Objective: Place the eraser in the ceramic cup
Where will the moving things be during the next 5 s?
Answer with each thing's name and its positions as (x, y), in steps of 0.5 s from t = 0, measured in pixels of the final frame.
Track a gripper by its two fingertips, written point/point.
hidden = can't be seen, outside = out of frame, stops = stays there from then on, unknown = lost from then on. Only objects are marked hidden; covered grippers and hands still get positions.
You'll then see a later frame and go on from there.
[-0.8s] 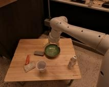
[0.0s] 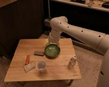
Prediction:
robot's right gripper: (56, 48)/(44, 49) (56, 48)/(44, 49) (56, 48)/(44, 49) (54, 46)/(42, 48) (53, 45)/(40, 47) (51, 45)/(39, 47) (50, 45)/(38, 47) (49, 45)/(37, 46) (47, 44)/(35, 46) (46, 44)/(34, 46) (44, 45)/(32, 47)

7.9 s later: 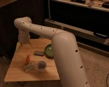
robot's right gripper: (30, 48)/(18, 53) (29, 49)/(17, 55) (29, 50)/(18, 56) (30, 48)/(19, 55) (35, 45)/(25, 51) (37, 43)/(28, 49) (35, 45)/(25, 52) (35, 45)/(26, 51) (41, 48)/(33, 55) (42, 48)/(35, 55) (42, 48)/(37, 55)

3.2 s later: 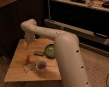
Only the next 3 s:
robot's right gripper: (35, 45)/(26, 51) (38, 46)/(29, 52) (42, 48)/(34, 55) (42, 48)/(35, 55) (42, 48)/(36, 55) (41, 49)/(36, 56) (41, 49)/(35, 56)

